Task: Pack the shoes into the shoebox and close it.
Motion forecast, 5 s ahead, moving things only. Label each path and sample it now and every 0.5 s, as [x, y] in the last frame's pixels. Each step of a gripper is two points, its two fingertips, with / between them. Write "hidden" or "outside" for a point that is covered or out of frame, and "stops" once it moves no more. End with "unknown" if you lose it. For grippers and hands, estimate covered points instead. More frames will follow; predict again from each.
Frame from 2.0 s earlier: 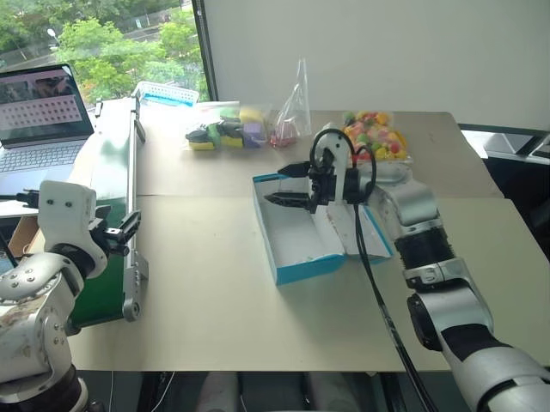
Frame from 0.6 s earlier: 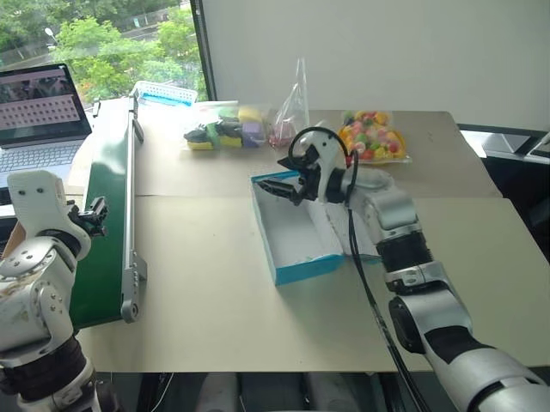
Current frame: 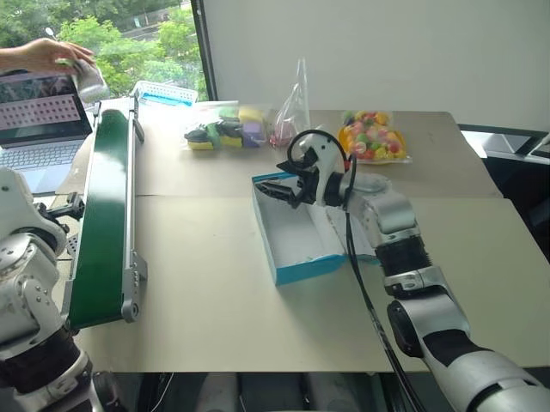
grey sneaker with white sole: [89, 80] [109, 112] [109, 136] [107, 162] [105, 195] [105, 209] [208, 148] [277, 124] [308, 127] [306, 140] [308, 161]
left gripper: [41, 204]/[76, 194] [66, 203]/[103, 195] [77, 213]/[110, 205] [77, 204]/[113, 199] [88, 185]/[121, 185] [93, 202]/[113, 201] [198, 133]/[211, 136] [266, 107]/[278, 111] [300, 114]/[310, 119] [264, 132]/[282, 139] [217, 159]/[241, 169]
right gripper: [254, 185]/[276, 166] [253, 185]/[275, 166] [259, 205]/[277, 182] [270, 215]/[285, 189] [275, 215]/[291, 190] [278, 213]/[295, 187] [300, 121]/[308, 119] [308, 104]/[316, 105] [308, 103]/[315, 105] [312, 112]/[317, 111] [309, 133]/[313, 130]

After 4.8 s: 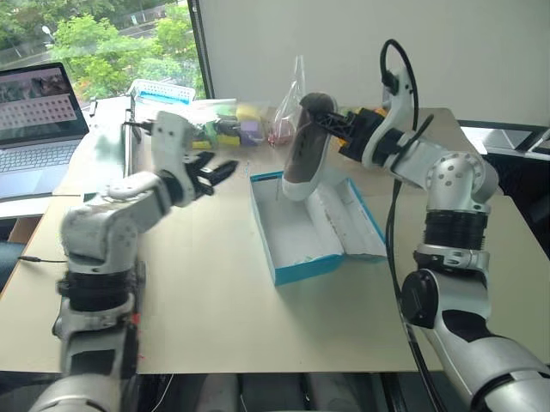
grey sneaker with white sole: [308, 147] [308, 183] [308, 220] [305, 225] stops
grey sneaker with white sole: hidden hidden hidden hidden hidden hidden hidden [97, 141] [93, 170] [101, 189] [158, 153]
left gripper: [213, 154]/[238, 162] [223, 166]/[244, 180] [233, 179]/[251, 197] [237, 181]/[254, 202] [231, 179]/[249, 198] [167, 188]/[190, 198] [104, 198]/[132, 198] [62, 205]/[94, 199] [61, 211]/[95, 207] [78, 210]/[112, 206] [144, 172]/[170, 173]
right gripper: [314, 117]/[318, 114] [301, 158]/[305, 154] [288, 199]/[293, 194] [279, 186]/[296, 170] [270, 148]/[297, 130] [251, 175]/[274, 152] [233, 201]/[252, 175] [222, 215]/[239, 187] [228, 215]/[247, 189] [234, 205]/[253, 181] [244, 154]/[260, 144]

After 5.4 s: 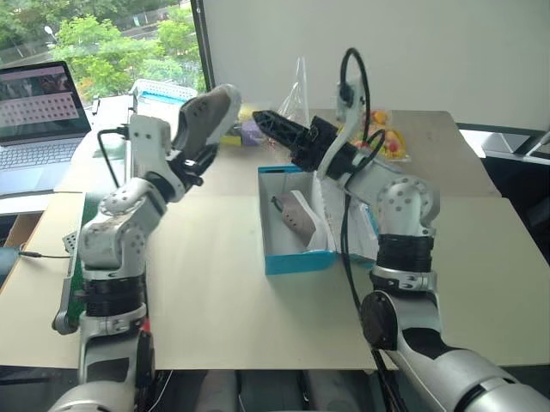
grey sneaker with white sole: [205, 125] [260, 130] [261, 129] [259, 134] [261, 128] [272, 122] [276, 128] [276, 140] [281, 145] [291, 150] [294, 172]
left gripper: [196, 142]/[216, 147] [254, 145]/[273, 149] [260, 134]/[274, 137] [255, 134]/[270, 139] [258, 129]/[271, 131] [271, 125]/[284, 126] [276, 120]/[292, 123] [272, 114]/[293, 120] [261, 116]/[287, 128] [236, 133]/[266, 156] [217, 156]/[246, 187]
right gripper: [253, 114]/[265, 113] [270, 110]/[279, 112] [276, 113]/[284, 115] [278, 116]/[286, 115] [294, 119]/[304, 118] [310, 96]/[316, 117] [306, 95]/[309, 122] [294, 123]/[296, 135] [292, 138]/[295, 142] [301, 143]/[304, 147] [301, 162]/[305, 163]

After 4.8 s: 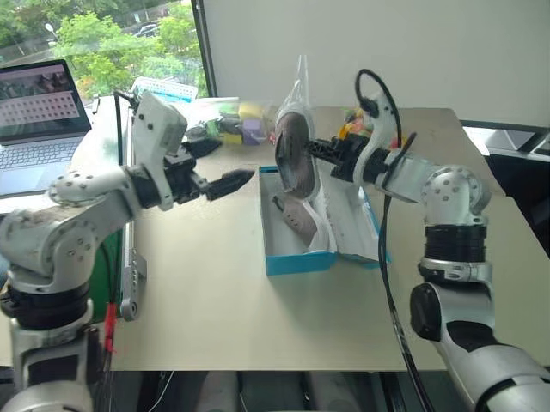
blue shoebox: [311, 220] [311, 220] [311, 220] [313, 219] [314, 218] [302, 227] [300, 227] [298, 227] [298, 229] [297, 231] [303, 223]
grey sneaker with white sole: [303, 222] [303, 222] [303, 222] [304, 220] [302, 218] [292, 231] [288, 234] [287, 234] [287, 236] [289, 239] [294, 227]
grey sneaker with white sole: [297, 153] [291, 200] [290, 220] [291, 225] [292, 227] [280, 229] [297, 226] [268, 191] [274, 221] [281, 248] [291, 242]
left gripper: [222, 142]/[254, 173] [209, 175]/[233, 209] [211, 179]/[235, 212] [211, 180]/[235, 214] [212, 181]/[235, 215] [218, 181]/[241, 216] [230, 175]/[248, 210] [224, 180]/[244, 215] [219, 180]/[239, 215] stops
right gripper: [306, 146]/[309, 149] [295, 187]/[299, 185] [294, 212]/[299, 209] [290, 226]/[295, 222] [284, 239]/[290, 235] [287, 220]/[292, 215] [302, 215]/[306, 211] [276, 183]/[280, 180] [281, 212]/[286, 209] [282, 241]/[287, 237] [287, 247]/[292, 239]

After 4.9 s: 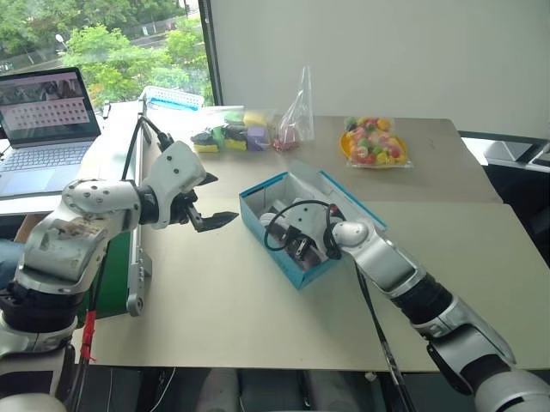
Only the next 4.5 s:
blue shoebox: [303, 223] [303, 223] [303, 223] [302, 223] [302, 223] [300, 220] [306, 204] [290, 222] stops
left gripper: [218, 179]/[239, 214] [221, 181]/[241, 216] [237, 190]/[249, 227] [249, 184]/[259, 222] [240, 170]/[255, 207] [232, 167]/[249, 204] [230, 167]/[248, 203] [229, 168]/[248, 203] [229, 178]/[249, 212] [230, 197]/[247, 233]
right gripper: [287, 248]/[292, 243] [299, 241]/[304, 226] [368, 220]/[374, 216] [368, 252]/[374, 251] [355, 253]/[361, 252] [353, 233]/[358, 230] [367, 199]/[372, 193] [302, 203]/[309, 200] [291, 214]/[297, 210] [287, 211]/[293, 208]

